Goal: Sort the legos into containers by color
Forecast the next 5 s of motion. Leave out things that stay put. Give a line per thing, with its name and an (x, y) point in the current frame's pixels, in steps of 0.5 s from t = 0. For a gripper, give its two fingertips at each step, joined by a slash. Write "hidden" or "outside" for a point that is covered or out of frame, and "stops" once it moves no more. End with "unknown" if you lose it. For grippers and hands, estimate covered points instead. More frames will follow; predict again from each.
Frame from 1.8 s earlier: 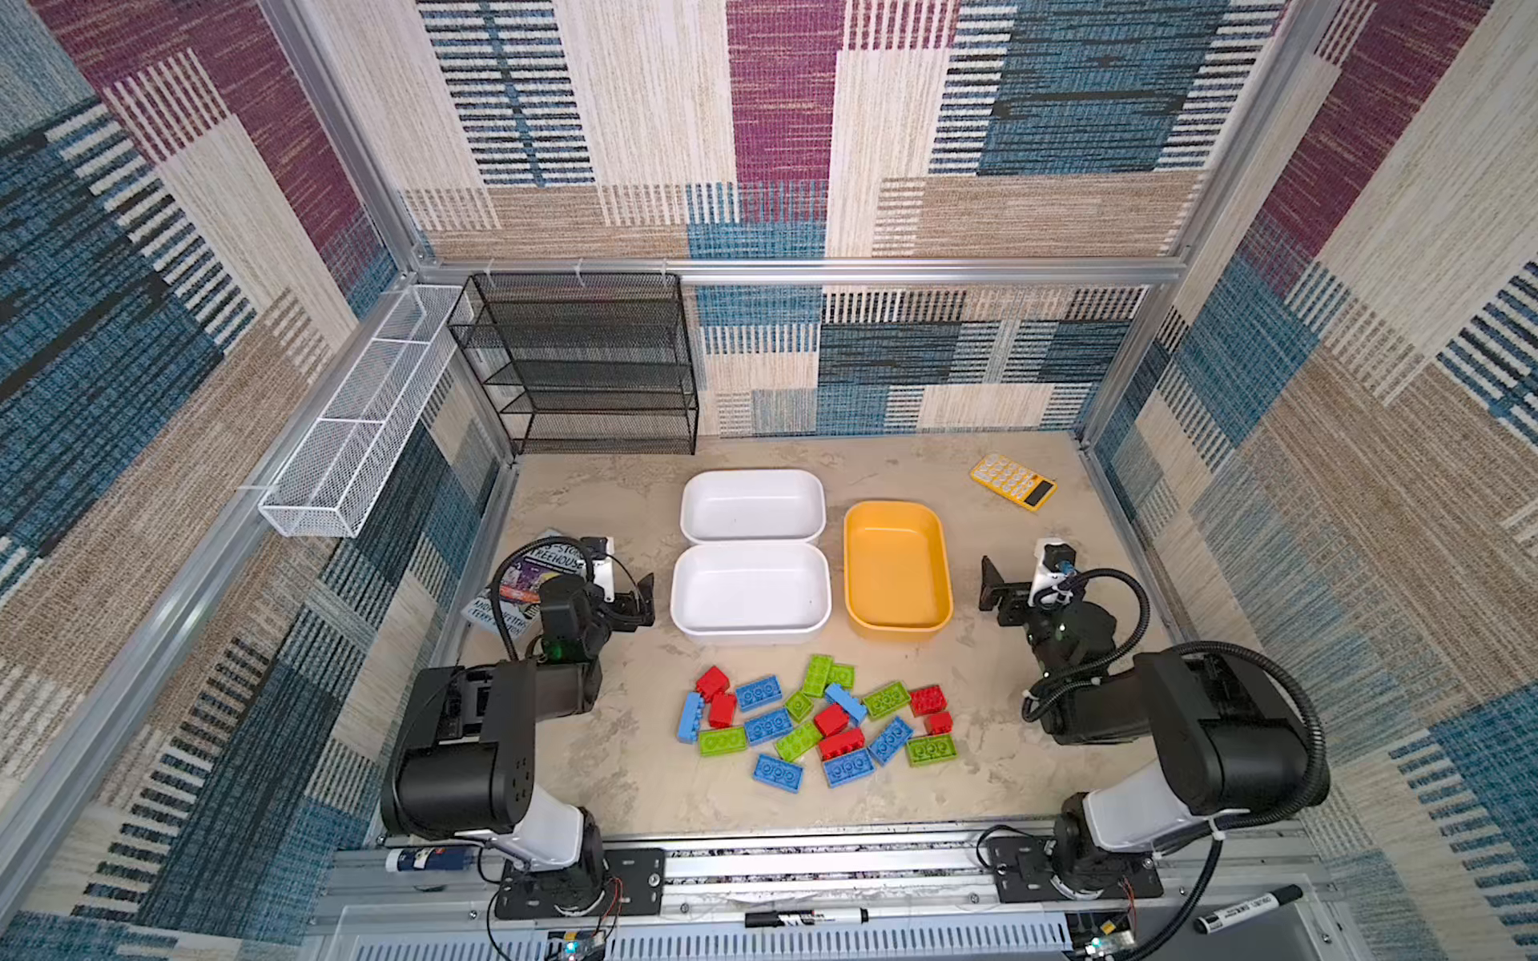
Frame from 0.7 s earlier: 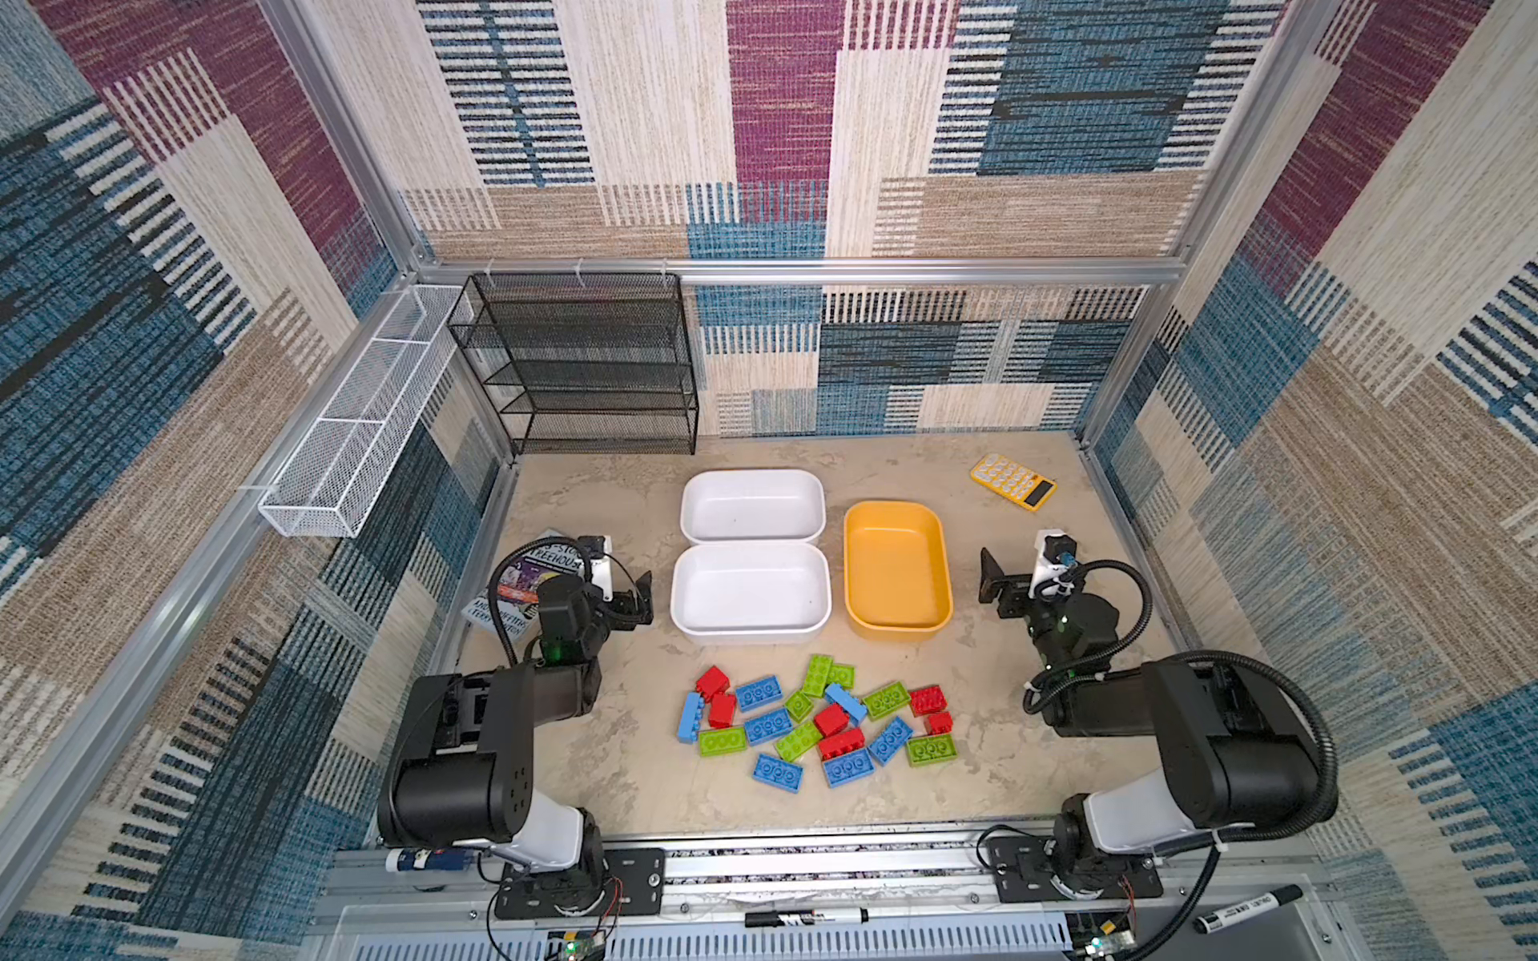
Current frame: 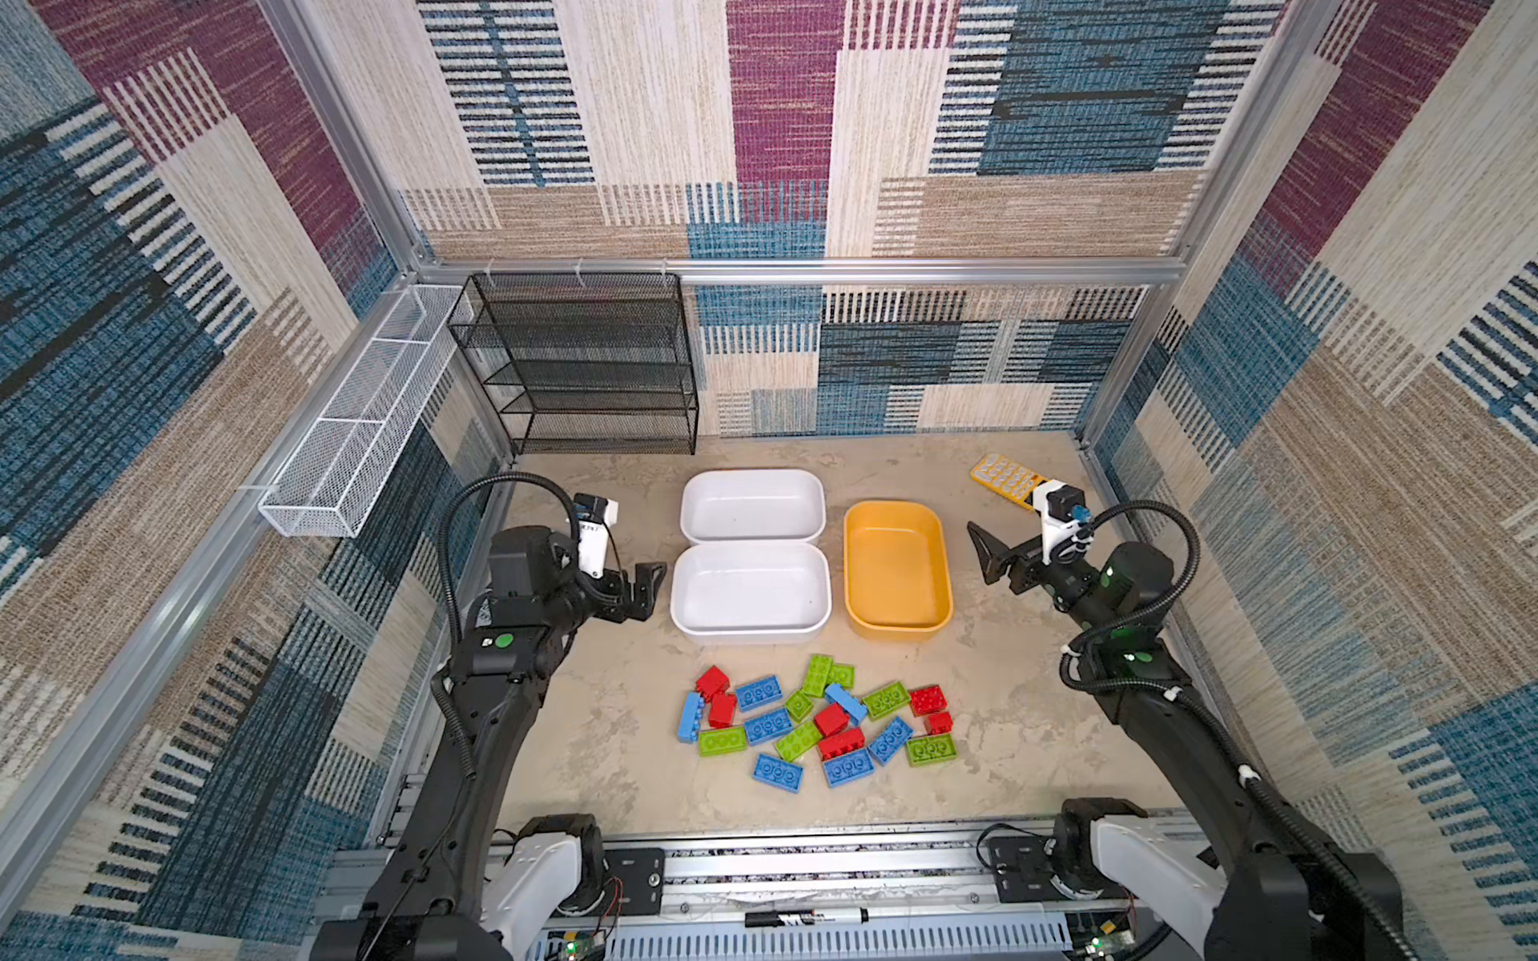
small red brick: (711, 682) (711, 682) (711, 682) hidden hidden hidden (723, 646) hidden hidden hidden (721, 507)
robot's left gripper: (605, 554)/(665, 568) (667, 652)/(708, 687) (682, 670)/(712, 703) (699, 666)/(725, 693) (701, 666)/(721, 688) (708, 677)/(720, 690) (714, 660)/(726, 674) (728, 569)/(741, 582) (747, 510)/(761, 518) (712, 510)/(726, 517) (696, 488)/(729, 501)
robot's right gripper: (970, 524)/(1029, 497) (933, 573)/(969, 530) (920, 598)/(951, 555) (919, 602)/(951, 559) (919, 604)/(953, 561) (919, 607)/(952, 565) (919, 605)/(952, 563) (915, 592)/(947, 552) (911, 585)/(940, 549) stops

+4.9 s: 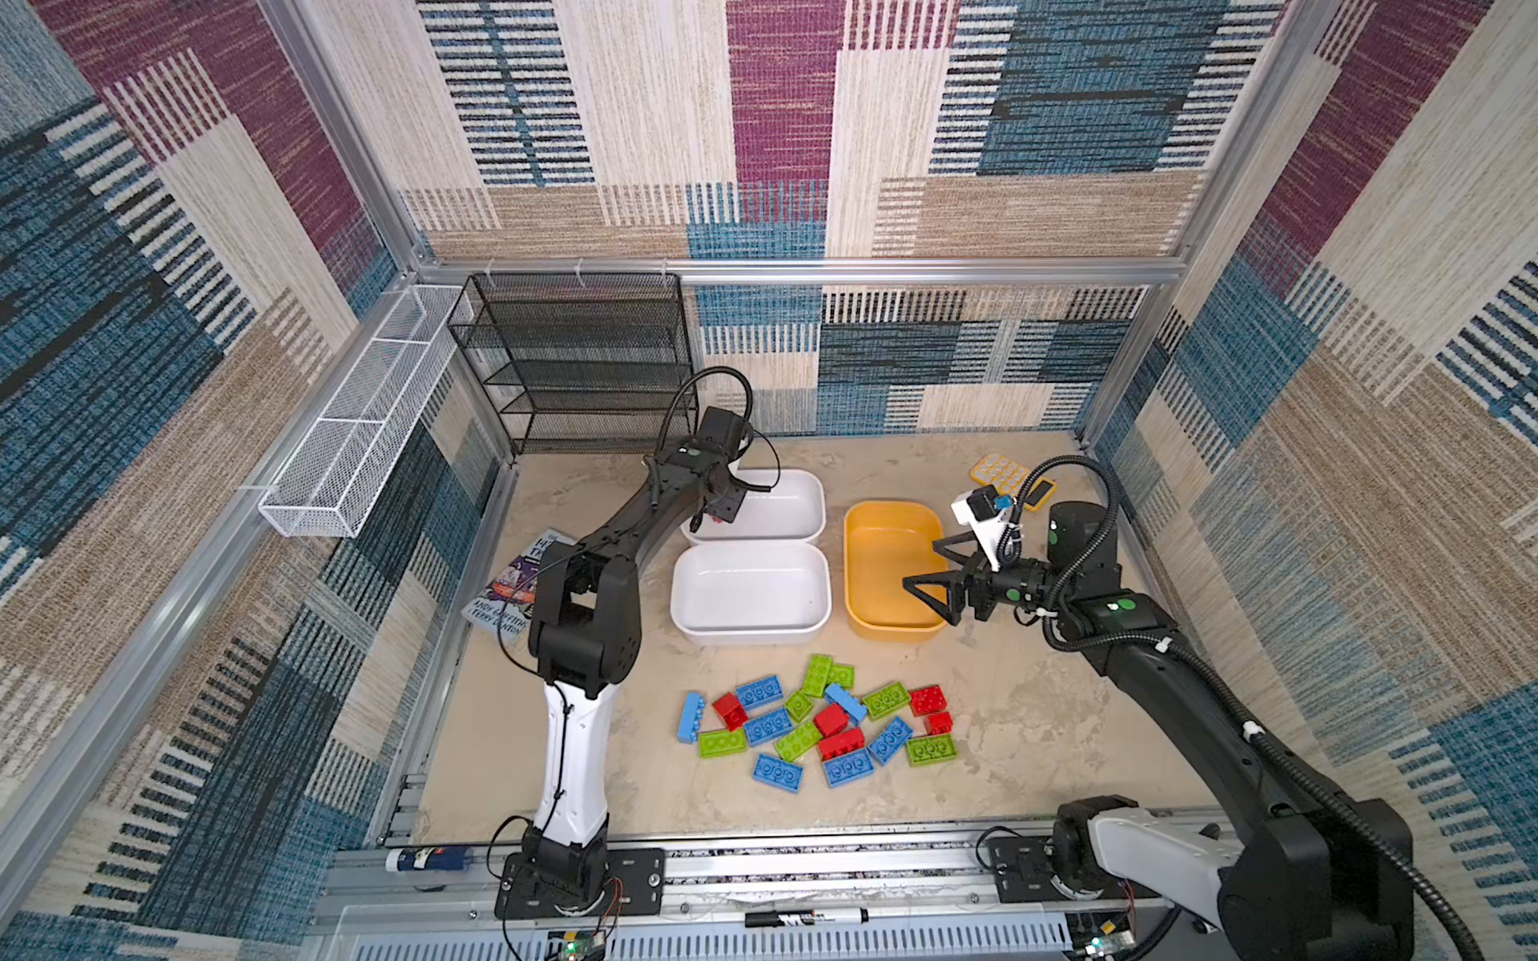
blue brick: (690, 716) (690, 716) (690, 716) (687, 716) (684, 707) (682, 652) (700, 593) (709, 589) stops
robot's left gripper: (699, 490)/(729, 503) (670, 585)/(710, 590) (657, 707)/(696, 706) (675, 716)/(696, 715) (678, 715)/(693, 715) (678, 655)/(693, 655) (700, 575)/(714, 576) (706, 590)/(719, 592) (686, 578)/(726, 582) (683, 642)/(733, 645) (694, 703)/(744, 692)

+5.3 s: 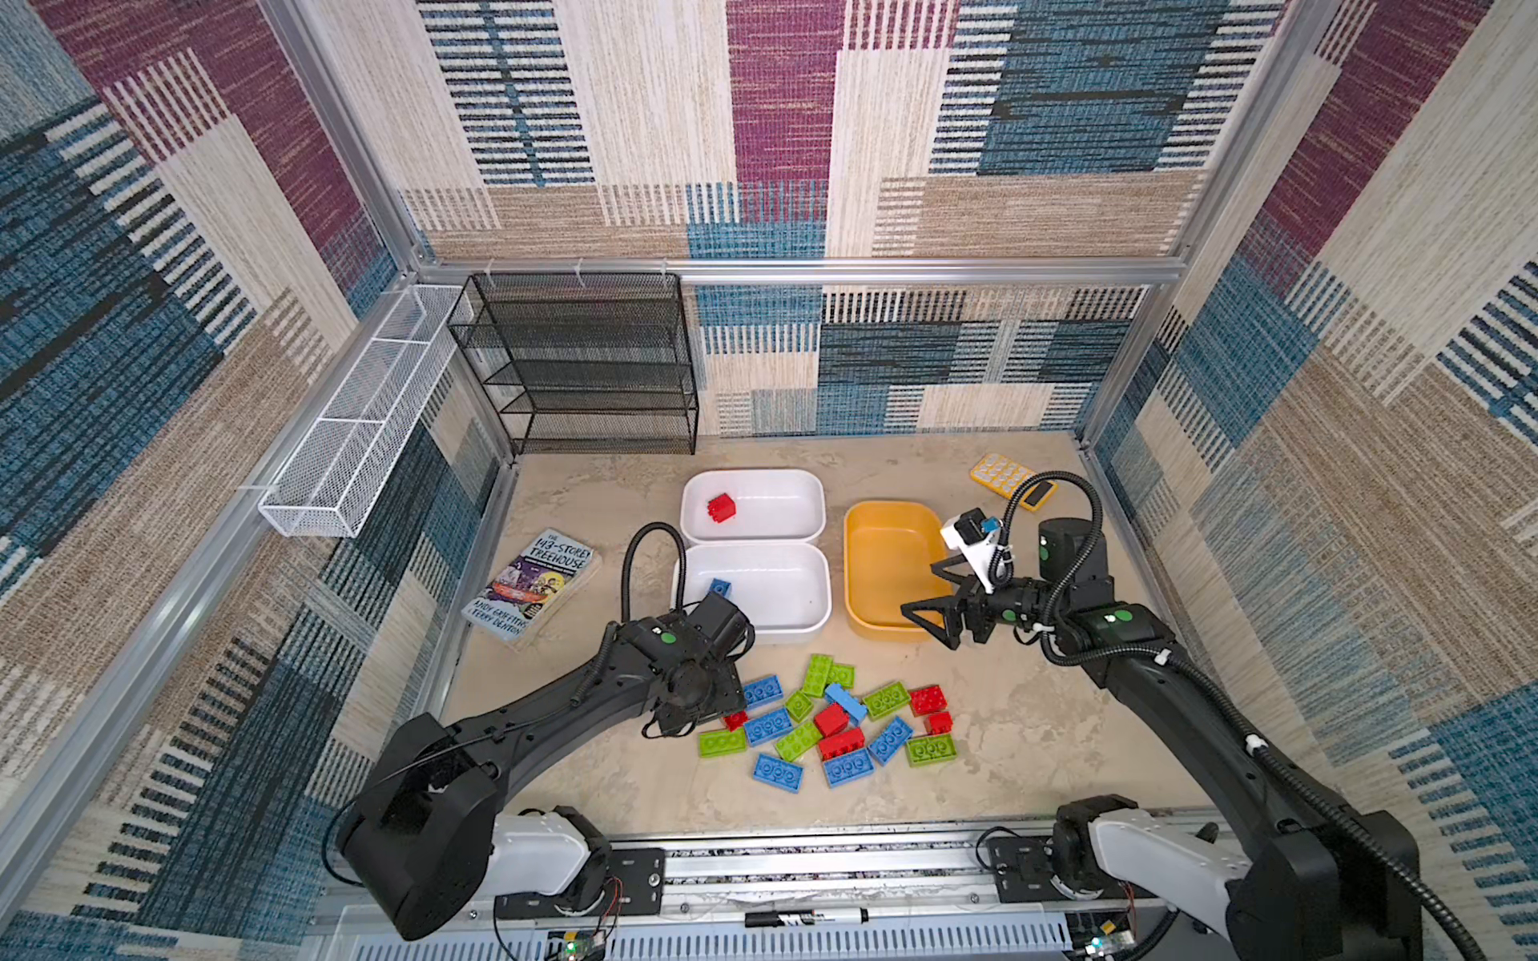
small red brick: (731, 711) (731, 711) (721, 714) (709, 718) (709, 713) (717, 660) (723, 550) (738, 514) stops
robot's left gripper: (687, 717)/(733, 700) (703, 709)/(745, 693) (704, 712)/(732, 705) (690, 712)/(719, 705) (698, 717)/(720, 713) (708, 665)/(728, 661) (715, 543)/(734, 541) (731, 506)/(747, 507) (713, 500)/(758, 503) (700, 565)/(747, 582) (713, 658)/(741, 694)

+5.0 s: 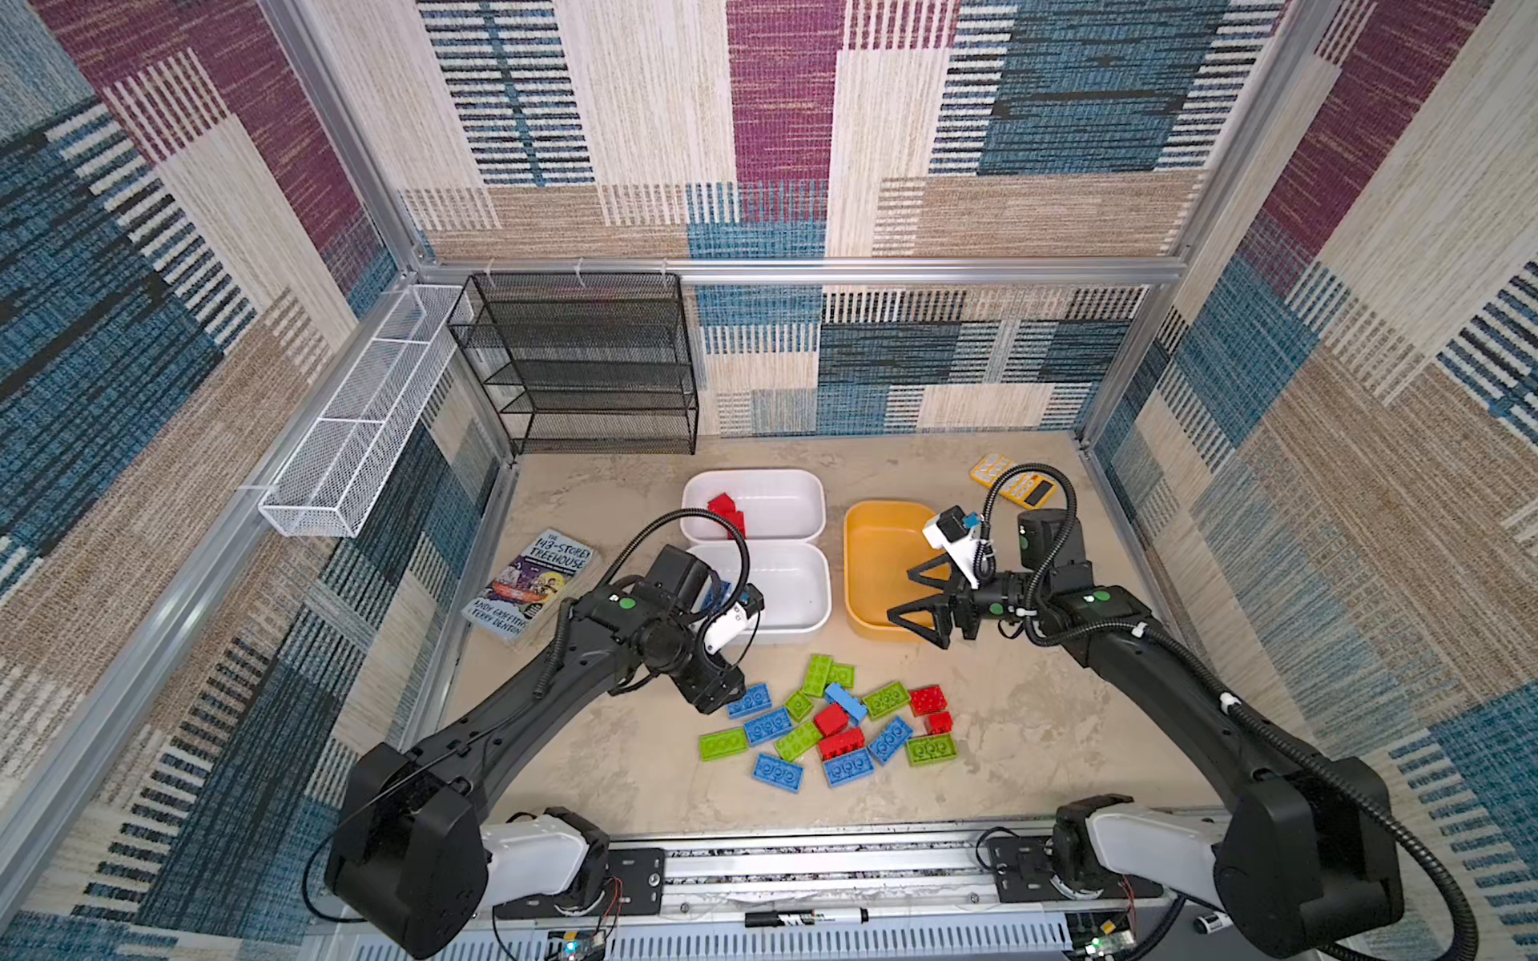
blue brick: (747, 702) (747, 701) (749, 697) (752, 679) (752, 646) hidden (735, 598) (735, 599) (735, 600) hidden hidden
robot's left gripper: (713, 658)/(741, 694) (722, 680)/(735, 716) (733, 680)/(743, 710) (749, 681)/(755, 702) (749, 637)/(756, 655) (741, 573)/(754, 584) (728, 592)/(746, 601) (719, 596)/(757, 614) (713, 694)/(730, 739) (726, 724)/(730, 750) (725, 686)/(729, 706)

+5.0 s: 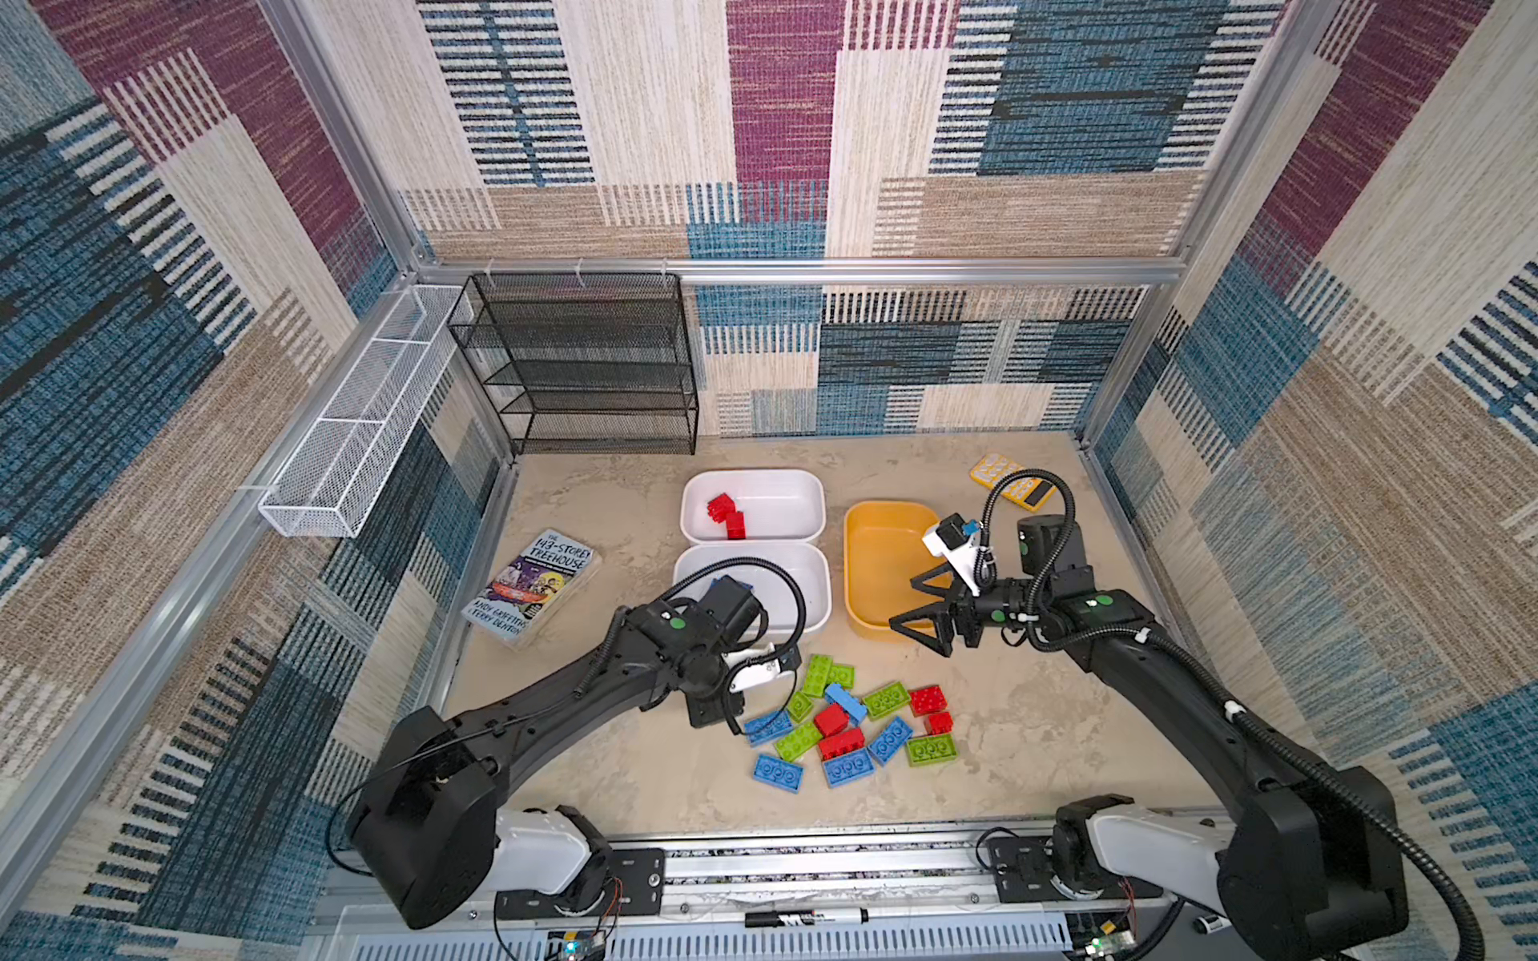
robot's left gripper: (725, 686)/(729, 706) (768, 553)/(780, 566) (848, 511)/(863, 517) (851, 530)/(874, 534) (842, 497)/(879, 505) (772, 614)/(804, 643) (757, 701)/(774, 742) (759, 706)/(771, 738) (764, 698)/(771, 717) (761, 597)/(772, 614) (763, 566)/(777, 579)
robot's right gripper: (891, 622)/(911, 584) (892, 611)/(919, 575) (903, 593)/(939, 561) (912, 583)/(952, 552) (912, 588)/(950, 558) (908, 605)/(941, 572) (907, 614)/(939, 581) (908, 618)/(939, 586) (908, 619)/(939, 587) (907, 608)/(939, 575) (907, 606)/(939, 573)

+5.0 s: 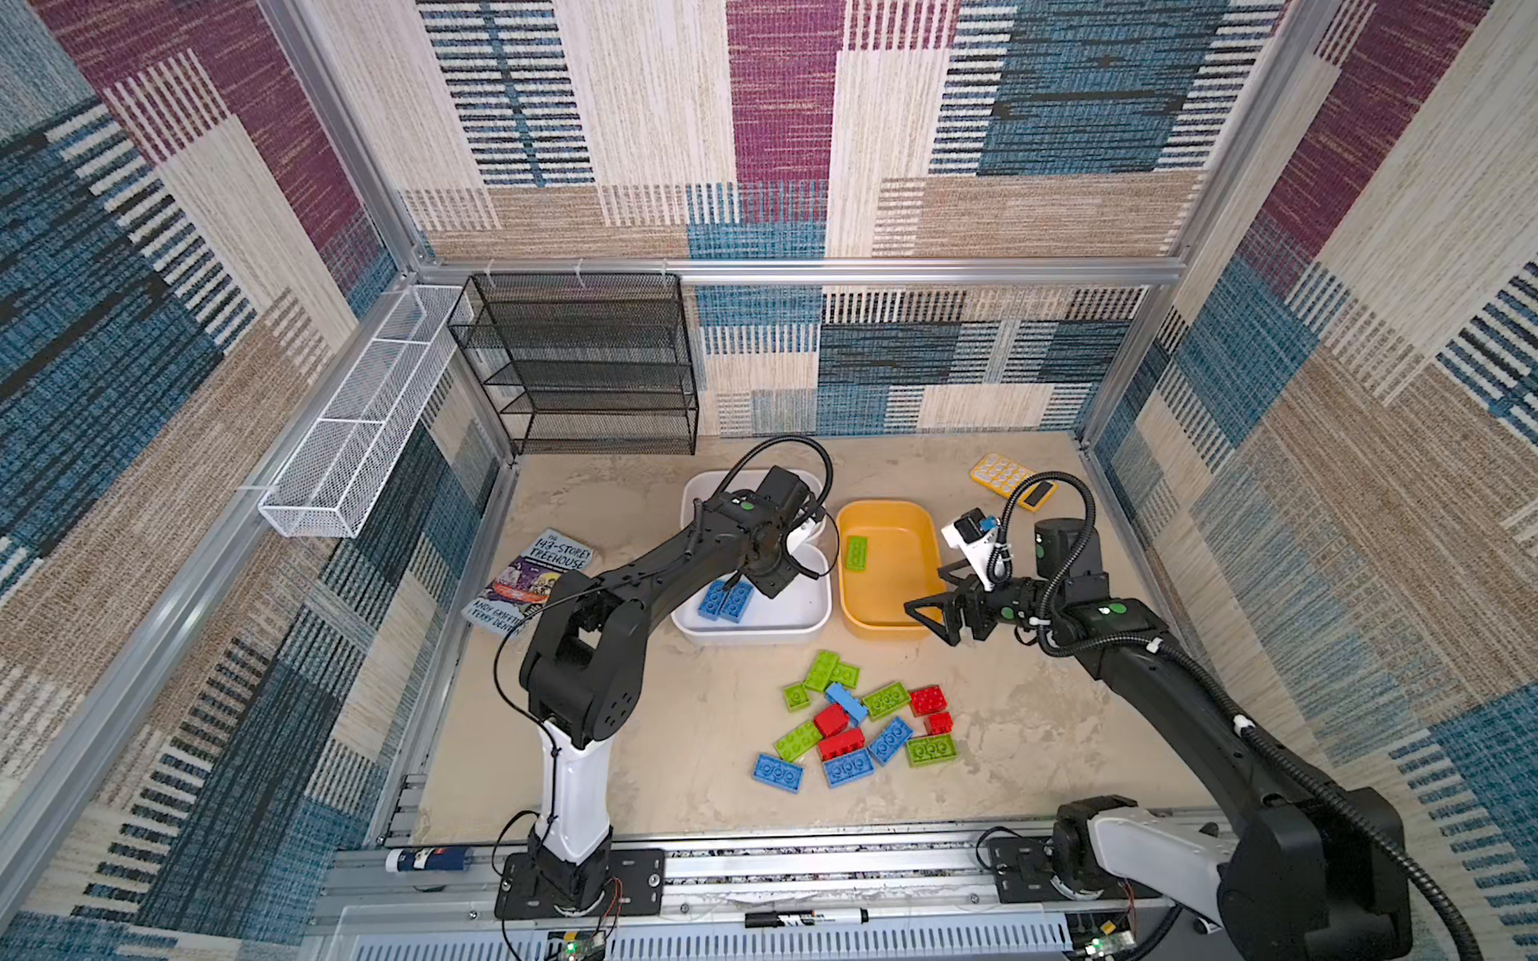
blue brick: (776, 771) (776, 771) (776, 771) (776, 771) (776, 771) (774, 769) (774, 733) hidden hidden hidden hidden
robot's left gripper: (764, 565)/(778, 579) (756, 563)/(775, 587) (759, 588)/(781, 625) (770, 709)/(772, 758) (783, 749)/(776, 794) (775, 759)/(770, 783) (776, 699)/(774, 722) (752, 567)/(761, 585) (763, 565)/(772, 581) (758, 546)/(776, 581) (770, 614)/(790, 655)

